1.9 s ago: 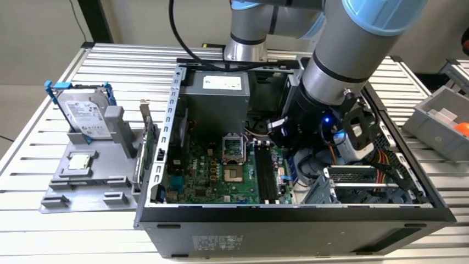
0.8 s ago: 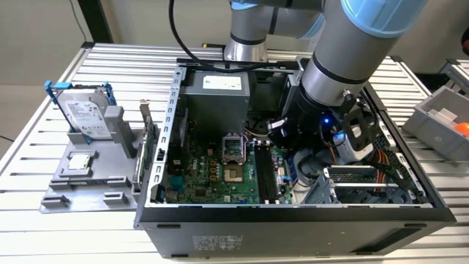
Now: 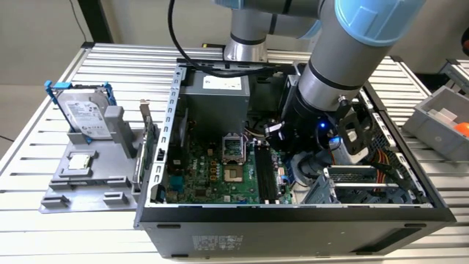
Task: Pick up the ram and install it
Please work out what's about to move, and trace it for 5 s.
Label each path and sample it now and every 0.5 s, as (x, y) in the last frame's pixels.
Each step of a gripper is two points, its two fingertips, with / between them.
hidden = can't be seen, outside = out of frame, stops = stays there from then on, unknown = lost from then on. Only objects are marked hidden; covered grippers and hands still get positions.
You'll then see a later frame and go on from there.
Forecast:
RAM stick: (287, 167) (285, 169) (285, 169) (285, 169) (284, 170) (283, 171) (283, 172) (281, 172) (280, 172) stops
gripper: (284, 159)/(284, 159) (282, 160)/(282, 160) (282, 160)/(282, 160) (282, 160)/(282, 160) (281, 162)/(281, 162) (281, 163)/(281, 163) (280, 163)/(280, 163) (279, 164)/(279, 164) (277, 165)/(277, 165) stops

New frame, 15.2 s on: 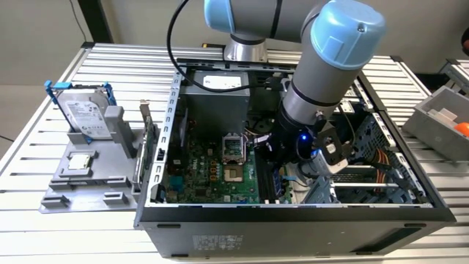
gripper: (273, 169)/(273, 169) (273, 169)/(273, 169) (287, 168)/(261, 166) (294, 166)/(255, 164) (297, 160)/(257, 158) (300, 154)/(259, 151) (301, 151)/(259, 149) (278, 154)/(278, 154) stops

